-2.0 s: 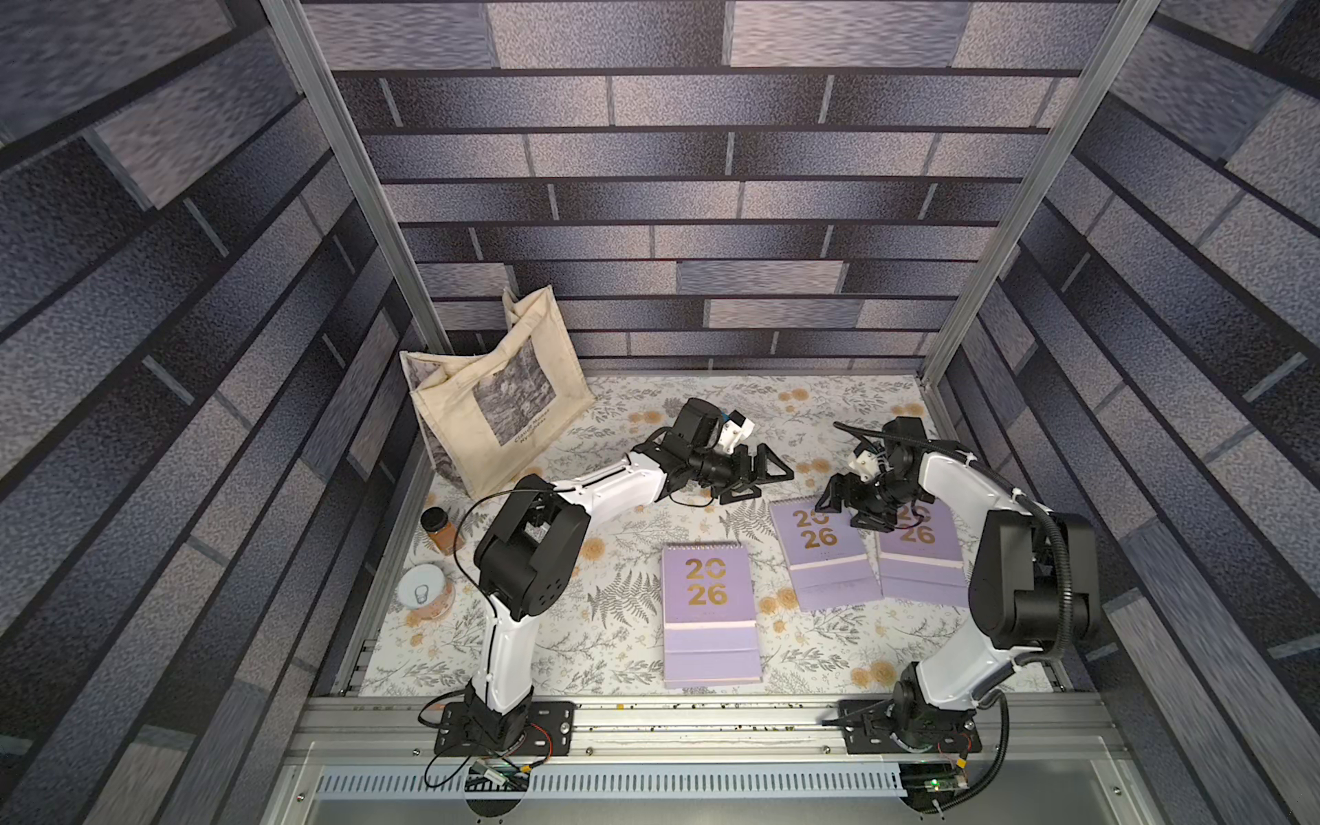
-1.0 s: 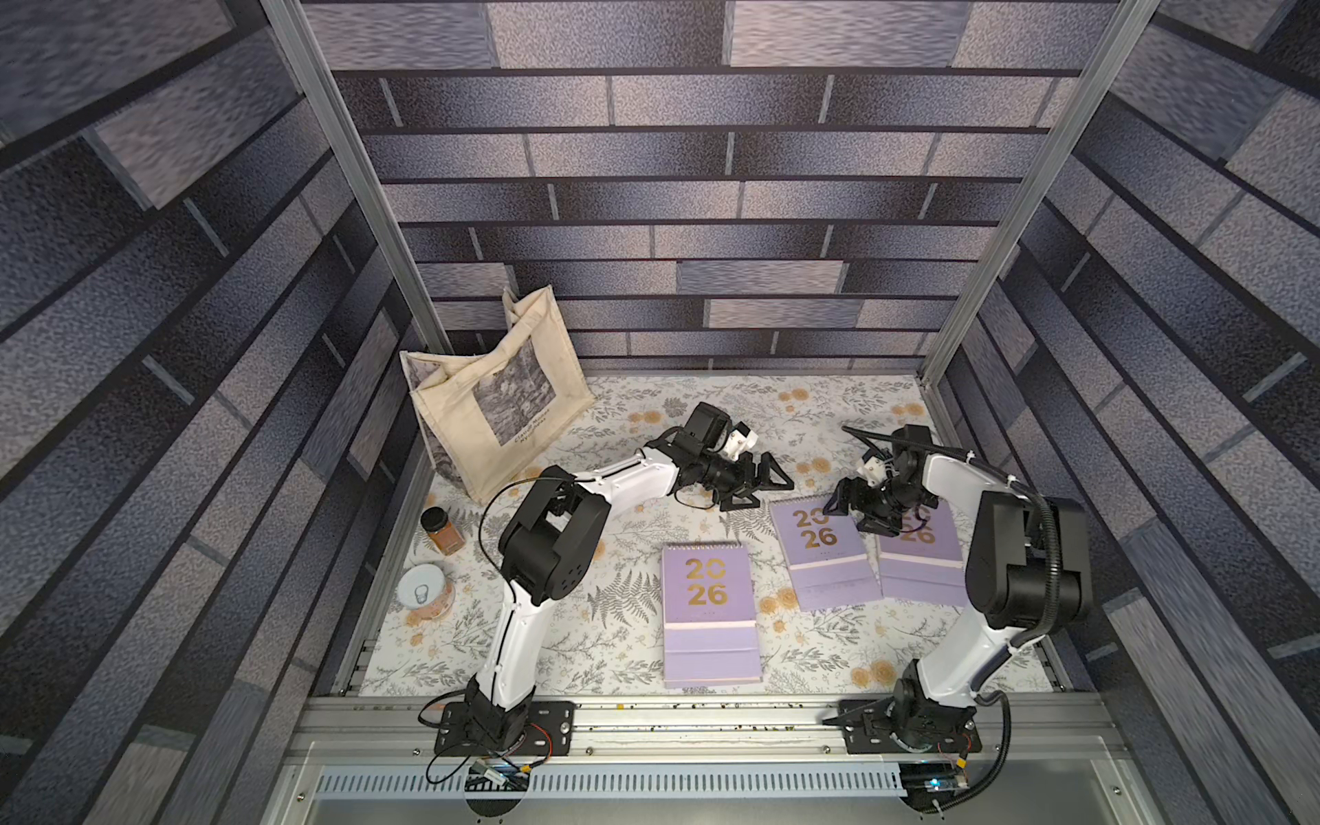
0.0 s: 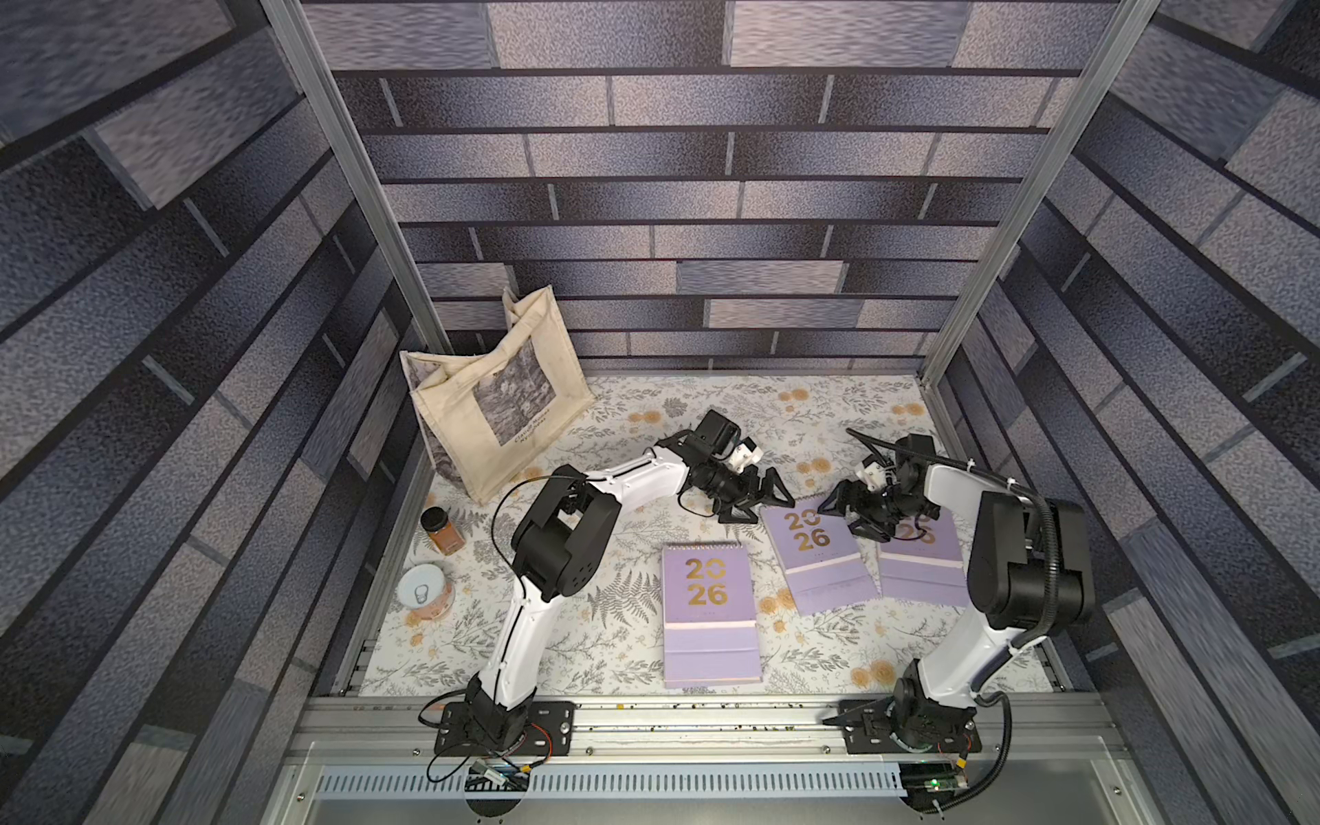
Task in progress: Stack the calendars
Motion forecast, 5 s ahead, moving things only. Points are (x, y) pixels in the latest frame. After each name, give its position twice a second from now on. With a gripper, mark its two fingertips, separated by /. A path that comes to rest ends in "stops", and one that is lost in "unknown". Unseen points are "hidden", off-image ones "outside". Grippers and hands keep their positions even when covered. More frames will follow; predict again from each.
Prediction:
purple 2026 desk calendar: (817, 551) (817, 551) (817, 551) (816, 549) (815, 548) (806, 542) (796, 532) (796, 532) (796, 530) (799, 520) (804, 501)
robot's left gripper: (758, 520)/(793, 505) (758, 526)/(795, 511) (764, 524)/(800, 509) (761, 530)/(797, 514) (766, 526)/(802, 510) (770, 501)/(804, 485) (750, 492)/(783, 475) (749, 505)/(784, 489) (760, 511)/(796, 495) (764, 510)/(799, 494) (766, 503)/(799, 484)
robot's right gripper: (819, 511)/(847, 530) (830, 482)/(859, 500) (829, 500)/(859, 519) (826, 519)/(857, 538) (825, 521)/(855, 540) (818, 522)/(845, 542) (813, 513)/(838, 533) (813, 509)/(837, 528) (812, 512)/(829, 526) (810, 509)/(818, 518) (812, 497)/(814, 499)

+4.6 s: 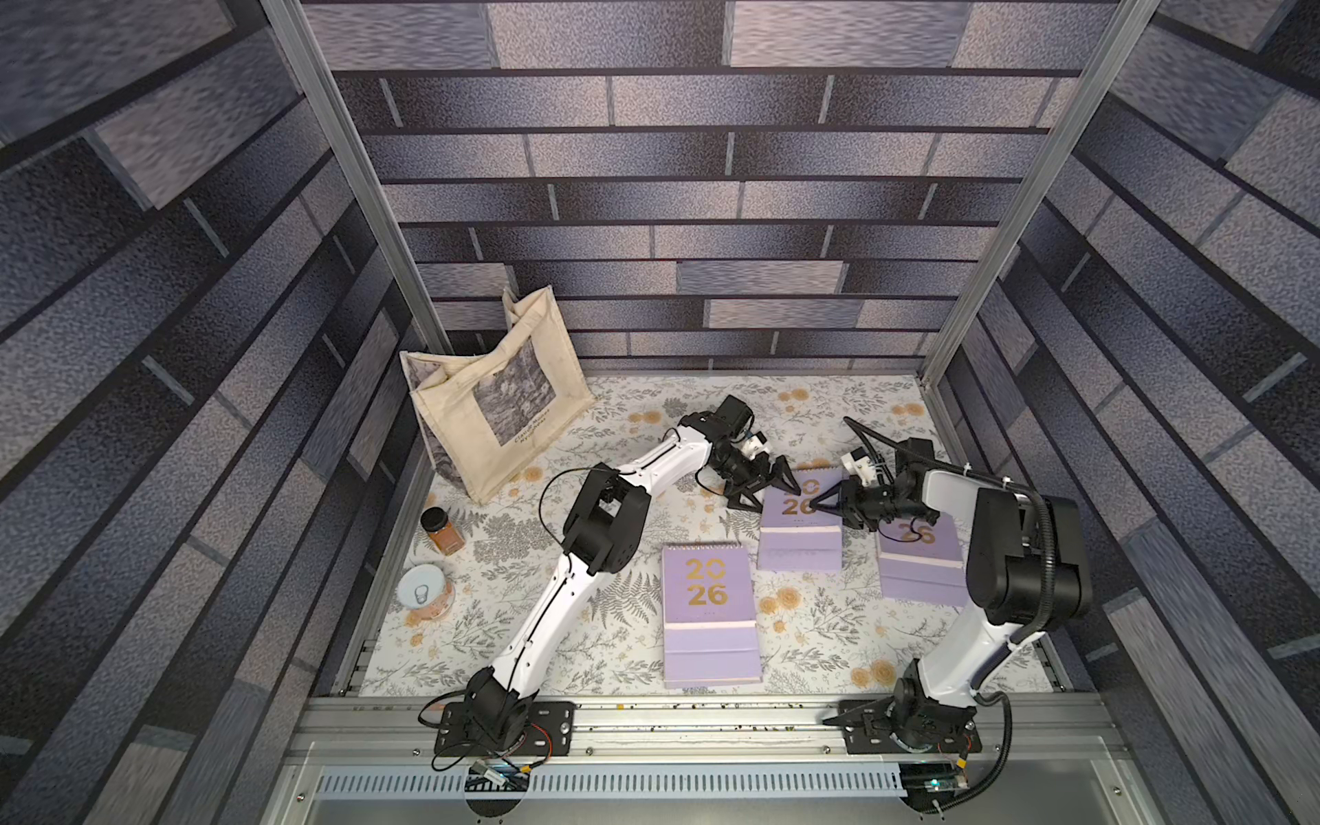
purple 2026 desk calendar: (800, 518) (804, 497) (808, 476) (811, 438) (780, 439) (763, 445) (747, 451) (735, 460) (730, 465) (727, 468) (721, 484)
robot's left gripper: (765, 510)/(800, 493) (765, 500)/(797, 481) (748, 444)/(777, 422) (711, 443)/(731, 417) (709, 430)/(725, 417) (717, 434)/(732, 424) (721, 432)/(729, 425) (721, 431)/(723, 430) (709, 440)/(710, 439) stops
robot's right gripper: (810, 504)/(816, 511) (813, 493)/(815, 495) (823, 461)/(825, 463) (835, 417)/(836, 418) (797, 421)/(797, 423) (766, 437)/(765, 439) (756, 438)/(756, 440) (755, 435)/(754, 444) (758, 427)/(755, 429) (754, 431)/(754, 431) (747, 446)/(746, 447)

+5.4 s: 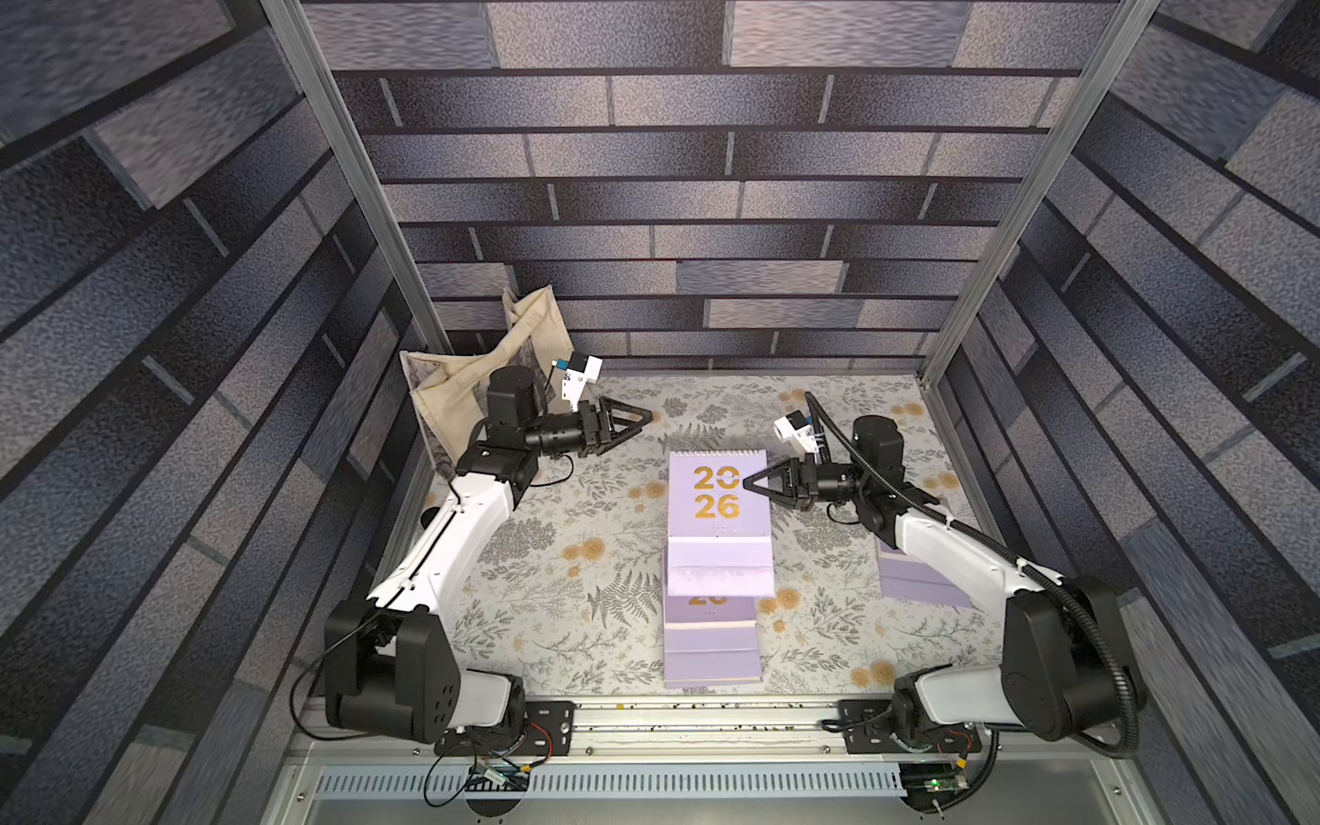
purple 2026 desk calendar: (720, 522) (717, 570) (712, 592) (712, 601) stops
robot's left gripper: (642, 428)/(652, 418) (641, 433)/(652, 423) (645, 434)/(655, 424) (645, 433)/(655, 424) (646, 433)/(656, 424) (646, 433)/(656, 423) (647, 430)/(657, 421) (647, 431)/(657, 421) (649, 432)/(658, 423) (718, 445)/(739, 433) (773, 458)/(797, 448)
robot's right gripper: (745, 483)/(745, 485) (736, 534)/(737, 536) (731, 555)/(733, 558) (729, 561)/(731, 564) (728, 562)/(730, 565) (729, 566)/(733, 571) (732, 564)/(741, 573) (737, 565)/(750, 573) (741, 553)/(757, 560) (834, 484)/(865, 505) (920, 505)/(966, 543)

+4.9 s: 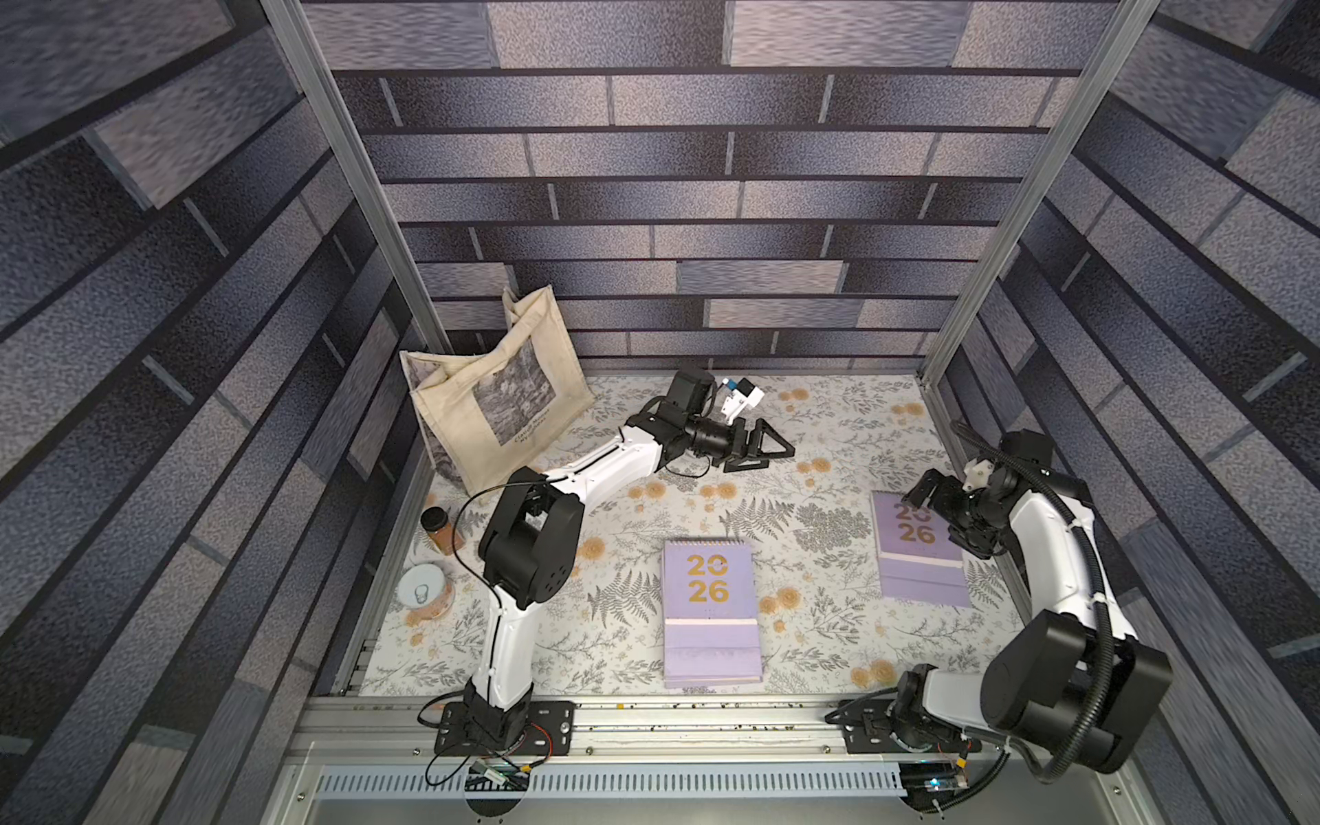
purple 2026 desk calendar: (920, 547) (920, 547) (920, 547) (920, 547) (920, 547) (917, 547) (893, 554) (879, 559) (879, 559) (879, 559) (867, 544)
robot's right gripper: (907, 500)/(952, 537) (933, 515)/(975, 553) (932, 510)/(976, 543) (928, 507)/(969, 538) (923, 502)/(961, 532) (922, 500)/(960, 528) (875, 512)/(913, 536) (891, 501)/(934, 528) (863, 554)/(899, 597) (846, 538)/(875, 581) (825, 522)/(852, 563)

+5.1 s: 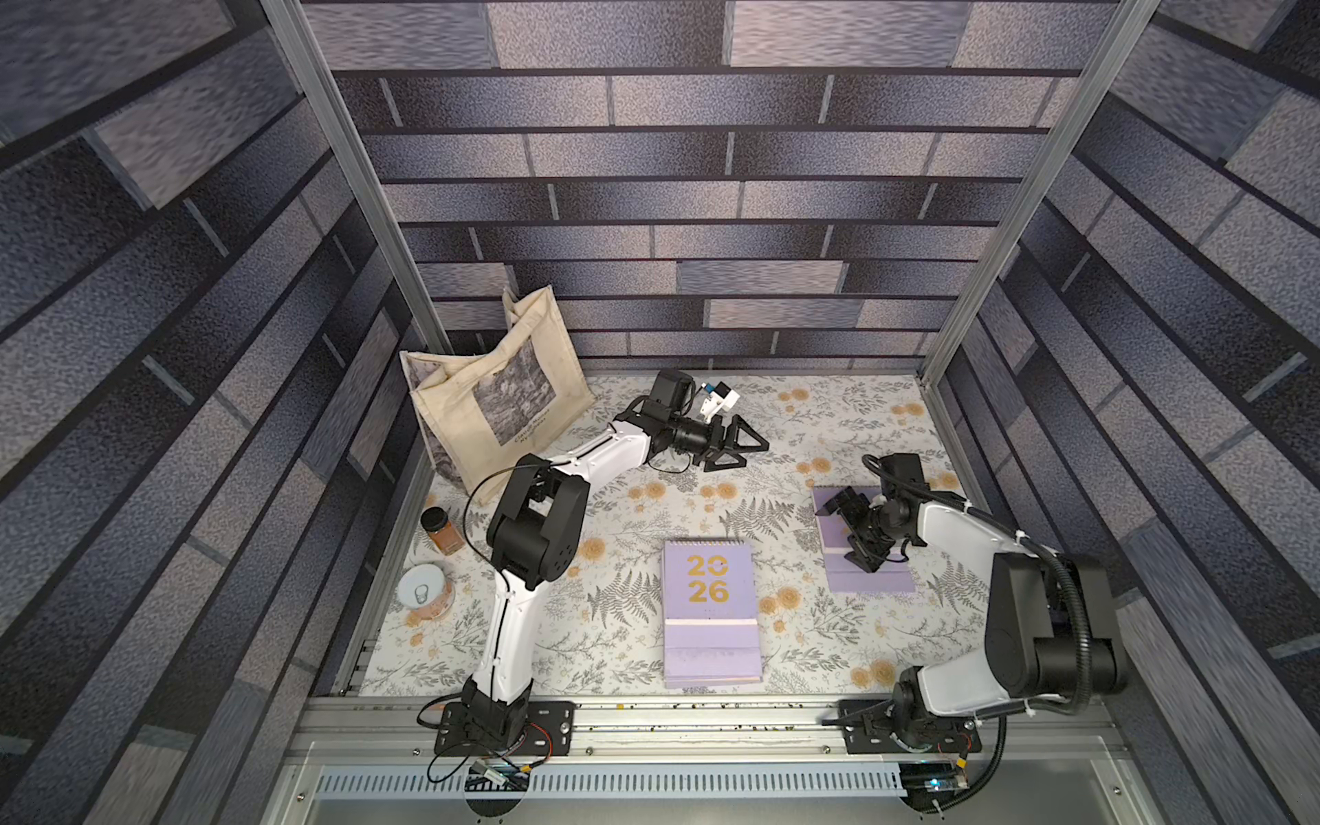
purple 2026 desk calendar: (862, 538) (833, 495) (833, 495) (833, 495) (832, 494) (826, 492) (812, 490) (802, 487) (798, 484) stops
robot's left gripper: (744, 461)/(765, 445) (737, 456)/(759, 440) (755, 443)/(779, 427) (768, 457)/(795, 442) (770, 464)/(797, 448) (771, 464)/(798, 447) (765, 478)/(793, 461) stops
robot's right gripper: (818, 514)/(844, 554) (788, 466)/(813, 503) (838, 434)/(869, 467) (851, 476)/(889, 499) (847, 484)/(880, 507) (838, 468)/(861, 494) (832, 464)/(847, 491) (821, 465)/(837, 490) (816, 463)/(833, 486) (818, 465)/(832, 485) (821, 457)/(834, 475)

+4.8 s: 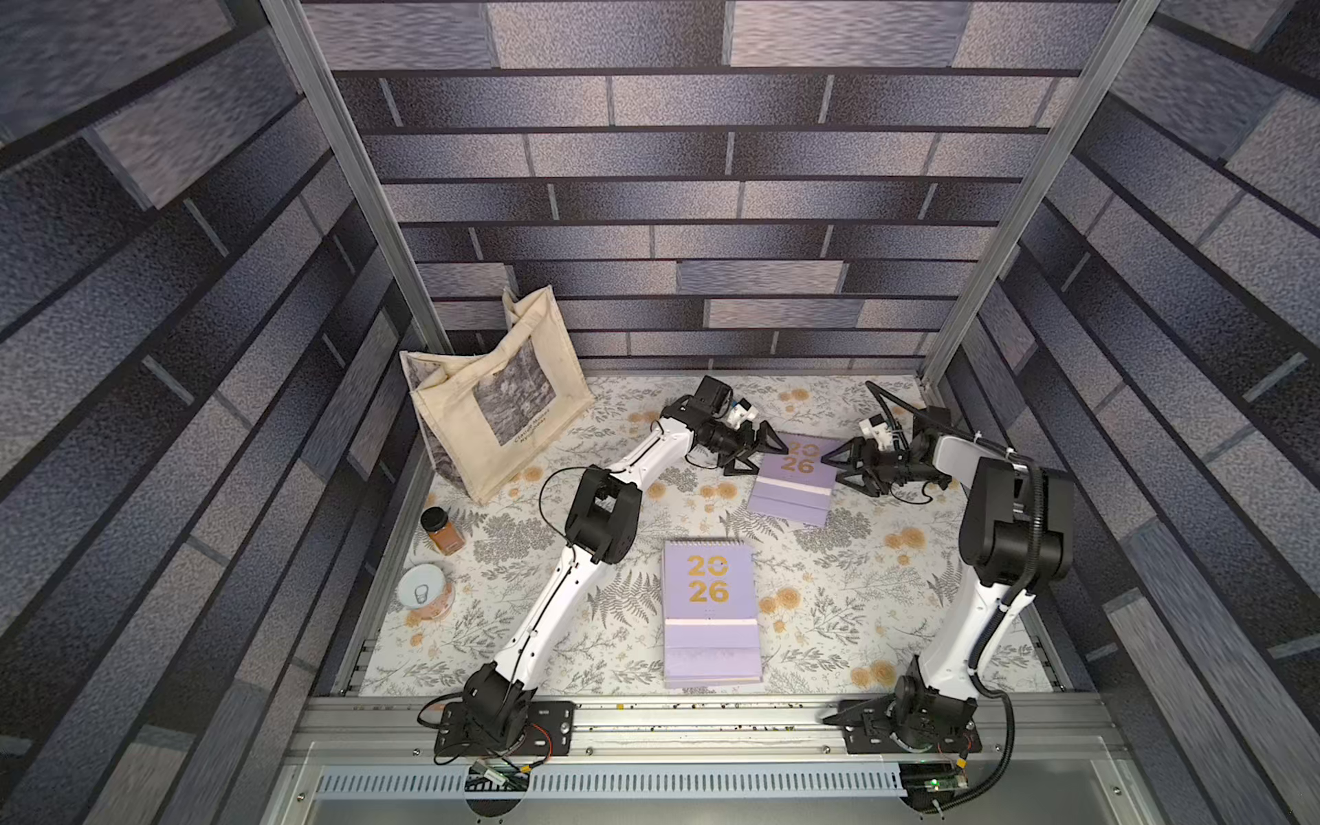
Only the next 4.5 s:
purple 2026 desk calendar: (796, 476) (797, 471) (797, 466) (792, 462) (794, 460) (802, 431) (744, 453) (721, 473) (716, 473) (701, 469)
robot's left gripper: (761, 472)/(788, 453) (767, 474)/(794, 456) (773, 477)/(800, 459) (770, 476)/(796, 458) (744, 465)/(770, 445) (690, 383)/(712, 364) (674, 434)/(697, 423) (678, 443)/(702, 441) (686, 444)/(697, 443) (678, 437)/(680, 437)
robot's right gripper: (821, 460)/(834, 478) (808, 455)/(817, 472) (801, 458)/(808, 475) (802, 464)/(806, 472) (802, 469)/(804, 472) (809, 435)/(810, 437) (754, 456)/(754, 457) (730, 485)/(730, 485) (729, 483)/(729, 483) (736, 469)/(735, 468)

